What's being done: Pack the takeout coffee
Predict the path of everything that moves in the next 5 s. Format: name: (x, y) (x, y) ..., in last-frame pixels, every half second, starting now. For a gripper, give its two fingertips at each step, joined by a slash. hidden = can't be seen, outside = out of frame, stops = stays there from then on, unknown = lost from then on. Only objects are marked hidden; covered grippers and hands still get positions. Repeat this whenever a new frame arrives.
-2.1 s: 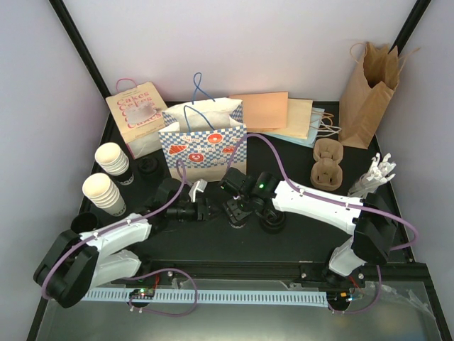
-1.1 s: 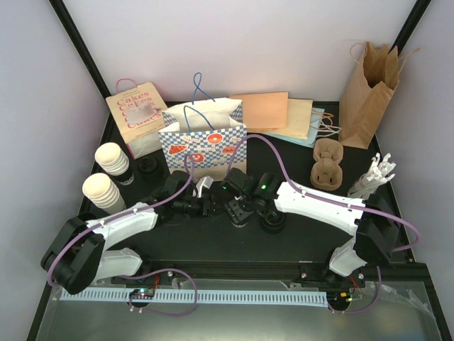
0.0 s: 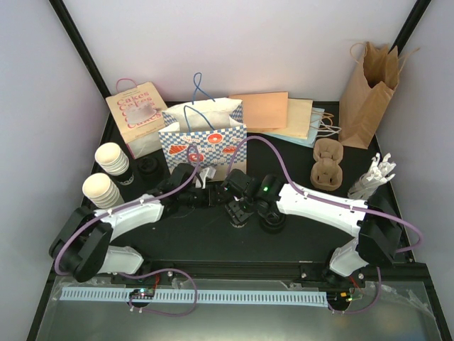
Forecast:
robot's left gripper: (224, 200)/(230, 199) (220, 207)/(227, 206) (219, 219)/(226, 218) (215, 210)/(224, 210) (219, 206)/(228, 207) (223, 202)/(233, 202) (226, 202)/(235, 202) (225, 201)/(235, 201) (220, 182)/(233, 184) (214, 181)/(228, 184) (212, 181)/(226, 184)
robot's right gripper: (231, 213)/(247, 202) (230, 214)/(246, 202) (230, 213)/(246, 202) (229, 213)/(244, 201) (228, 214)/(244, 201) (227, 215)/(245, 200) (228, 217)/(250, 200) (244, 211)/(269, 197) (261, 218)/(287, 208) (259, 217)/(285, 208) (267, 215)/(293, 208)

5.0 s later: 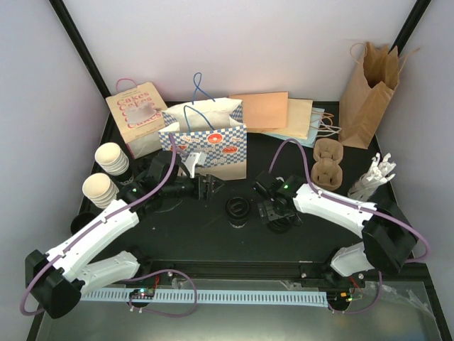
stack of black lids: (279, 220) (284, 220) (285, 218) (285, 218) (285, 218) (285, 218) (291, 219) (314, 225) (329, 230) stops
robot's left gripper: (212, 181)/(226, 184) (212, 182)/(226, 185) (211, 183)/(224, 186) (206, 181)/(219, 185) (202, 182)/(217, 186) (202, 184)/(216, 188) (202, 185)/(216, 189) (200, 186)/(215, 189) (200, 186)/(215, 189) (198, 187)/(214, 193) (198, 188)/(217, 195)
robot's right gripper: (267, 215)/(293, 208) (271, 209)/(299, 203) (266, 201)/(294, 194) (272, 188)/(272, 188) (264, 192)/(264, 192) (268, 206)/(268, 206) (273, 215)/(273, 215) (296, 222)/(296, 222) (316, 220)/(316, 220) (297, 195)/(302, 196) (263, 190)/(287, 185)

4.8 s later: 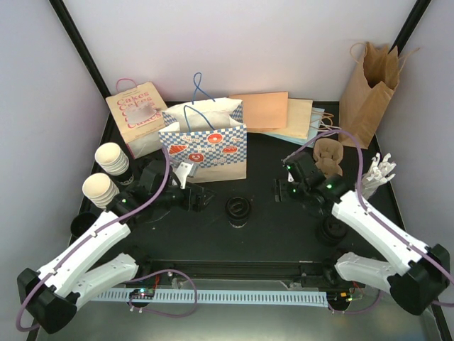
robot's left gripper: (198, 188)/(216, 195) (196, 191)/(216, 198) (202, 195)/(221, 205) (207, 194)/(226, 206) (184, 181)/(206, 186) (181, 183)/(203, 188) stops
robot's right gripper: (272, 189)/(290, 188) (258, 189)/(282, 181) (257, 194)/(278, 181) (245, 215)/(260, 196) (233, 215)/(247, 192) (234, 218)/(247, 194) (234, 218)/(246, 194) (233, 220)/(244, 196) (232, 218)/(242, 196) stops

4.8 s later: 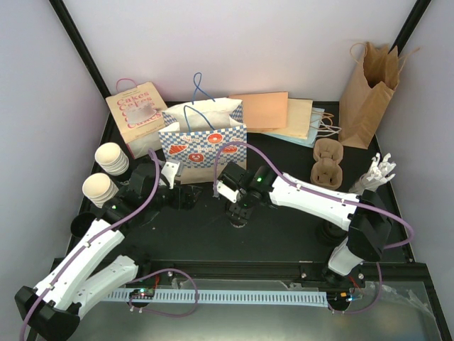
blue checkered paper bag: (204, 141) (204, 141) (204, 141) (204, 141) (204, 141) (204, 141) (205, 141) (206, 144) (207, 152) (208, 161) (209, 170)
black lidded coffee cup: (238, 212) (238, 212) (238, 210) (242, 205) (250, 201) (259, 191) (265, 172) (257, 139) (230, 134) (219, 140) (221, 146)
black lidded coffee cup: hidden hidden hidden hidden hidden hidden hidden (194, 160) (194, 167) (195, 176) (196, 187)
brown pulp cup carrier: hidden hidden hidden hidden hidden hidden hidden hidden (210, 165) (209, 173) (211, 182)
robot's left gripper: (180, 183)/(202, 190) (179, 183)/(201, 190) (178, 183)/(200, 190) (172, 172)/(196, 180) (155, 138)/(181, 144) (172, 113)/(191, 119) (190, 116)/(190, 116) (196, 142)/(196, 142) (200, 157)/(201, 157) (205, 164)/(205, 164) (210, 170)/(210, 170)
robot's right gripper: (233, 216)/(242, 197) (233, 216)/(242, 197) (233, 215)/(242, 197) (236, 207)/(247, 189) (247, 205)/(261, 189) (258, 197)/(275, 183) (265, 175)/(285, 161) (259, 140)/(281, 126) (228, 141)/(247, 123) (221, 146)/(240, 128) (224, 154)/(242, 136)

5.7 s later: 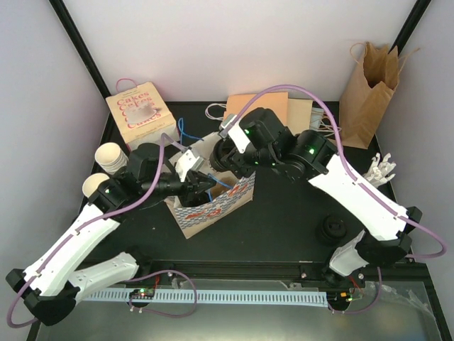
blue checkered paper bag: (211, 185) (212, 189) (211, 187) (210, 191) (214, 194) (221, 196) (226, 200) (231, 201) (234, 202) (236, 205) (239, 206)
black lidded coffee cup: (224, 155) (225, 171) (231, 186) (236, 194) (236, 199) (236, 208) (239, 215) (246, 210) (251, 205) (254, 204) (255, 201)
black lidded coffee cup: (198, 202) (199, 204) (202, 206) (203, 210) (205, 212) (209, 208) (212, 206) (214, 206) (218, 208) (219, 210) (221, 210)
brown pulp cup carrier: (213, 195) (214, 198) (214, 201) (215, 202) (217, 201) (223, 194) (226, 191) (229, 192) (232, 192) (233, 195) (235, 196)
robot's left gripper: (215, 182)/(215, 182) (216, 189)/(216, 189) (192, 163)/(208, 182) (160, 145)/(187, 156) (187, 162)/(207, 178) (206, 166)/(206, 166) (211, 170)/(211, 170) (216, 176)/(216, 176) (218, 179)/(218, 179) (222, 183)/(222, 183) (225, 184)/(225, 184)
robot's right gripper: (224, 161)/(240, 143) (217, 177)/(231, 159) (229, 191)/(243, 173) (236, 199)/(250, 181) (237, 202)/(251, 184) (239, 209)/(252, 189) (238, 228)/(249, 207) (246, 216)/(261, 197) (247, 217)/(262, 199) (248, 213)/(265, 198) (247, 206)/(266, 194)

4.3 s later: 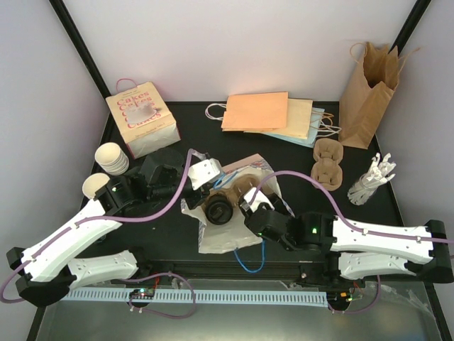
blue checkered paper bag: (236, 204) (238, 207) (239, 205) (240, 204) (240, 202) (239, 196) (238, 193) (236, 193) stops
black lidded coffee cup: (253, 205) (255, 202) (255, 199) (254, 196) (251, 198) (249, 194) stops
robot's left gripper: (220, 181)/(220, 181) (224, 184)/(224, 184) (226, 185)/(226, 185) (228, 186)/(228, 186) (230, 186)/(230, 186) (229, 183)/(229, 183) (226, 174)/(232, 185) (207, 139)/(227, 159) (169, 126)/(194, 131) (177, 133)/(198, 131) (190, 136)/(206, 133)
robot's right gripper: (247, 213)/(264, 197) (249, 210)/(267, 197) (245, 201)/(263, 189) (246, 197)/(265, 185) (244, 198)/(262, 185) (243, 191)/(260, 179) (238, 190)/(255, 177) (237, 190)/(253, 177) stops

